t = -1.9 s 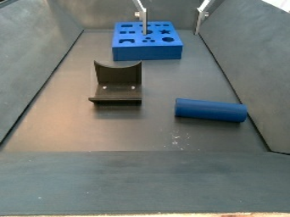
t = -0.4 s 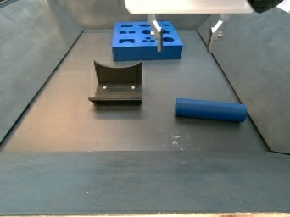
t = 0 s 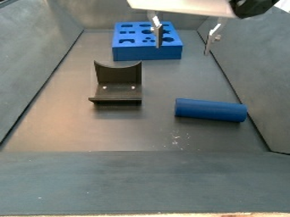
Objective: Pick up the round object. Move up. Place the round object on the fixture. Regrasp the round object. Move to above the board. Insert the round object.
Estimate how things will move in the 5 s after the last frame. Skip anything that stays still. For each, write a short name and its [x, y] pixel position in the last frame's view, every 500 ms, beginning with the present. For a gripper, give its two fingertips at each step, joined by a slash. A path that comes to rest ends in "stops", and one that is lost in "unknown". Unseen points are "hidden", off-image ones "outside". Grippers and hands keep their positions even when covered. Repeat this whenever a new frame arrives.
blue cylinder: [211, 110] [211, 110] [211, 110] [211, 110] [211, 110] [210, 109] [209, 107] [210, 107] [211, 97] [217, 82] [212, 63]
gripper: [162, 47]/[202, 54] [164, 60]/[197, 74] [171, 80]/[198, 100] [176, 96]/[191, 119] [183, 101]/[188, 126] [185, 108]/[187, 118] [184, 106]/[186, 117] [184, 105]/[186, 116] [185, 95]/[187, 106] [188, 81]/[190, 91] [192, 60]/[194, 70]

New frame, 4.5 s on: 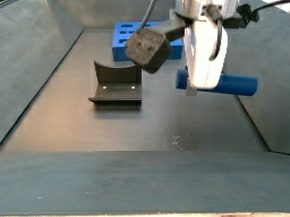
blue cylinder: [217, 82] [212, 63] [208, 43] [193, 31] [165, 31] [144, 31] [123, 21] [114, 20] [115, 28] [117, 51] [115, 66]
gripper: [188, 81]/[190, 91] [192, 60]/[194, 70] [193, 36]/[197, 45] [163, 37]/[171, 44] [143, 38]/[154, 44] [122, 36]/[136, 41] [103, 28]/[122, 32] [105, 28]/[124, 28] [107, 32]/[125, 32] [109, 63]/[125, 62] [103, 85]/[130, 85]

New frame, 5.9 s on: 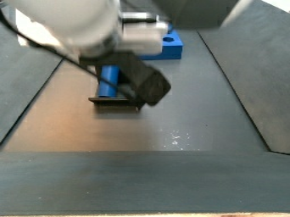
blue cylinder: [110, 67] [110, 67] [110, 67] [110, 67] [110, 67] [110, 67] [110, 67] [110, 67] [111, 67] [114, 65] [117, 64]
gripper: [91, 52]/[129, 51] [88, 18]/[127, 16] outside outside outside outside outside outside [95, 2]/outside [98, 31]/[133, 29] [102, 53]/[134, 51]

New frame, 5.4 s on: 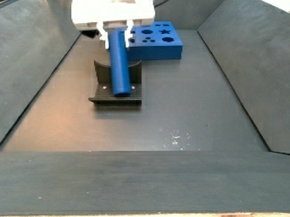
blue cylinder: [119, 63] [127, 42] [135, 21] [143, 0] hidden hidden hidden [149, 0] [149, 6] [149, 11] [148, 13]
gripper: [112, 48]/[127, 47] [117, 21]/[133, 21] outside outside outside outside outside outside outside outside outside

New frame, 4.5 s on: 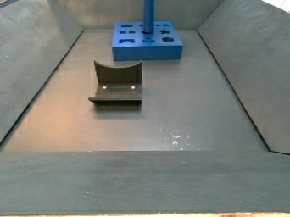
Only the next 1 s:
blue cylinder: [149, 11] [148, 13] [147, 17]
gripper: outside outside [141, 1]/[152, 2]

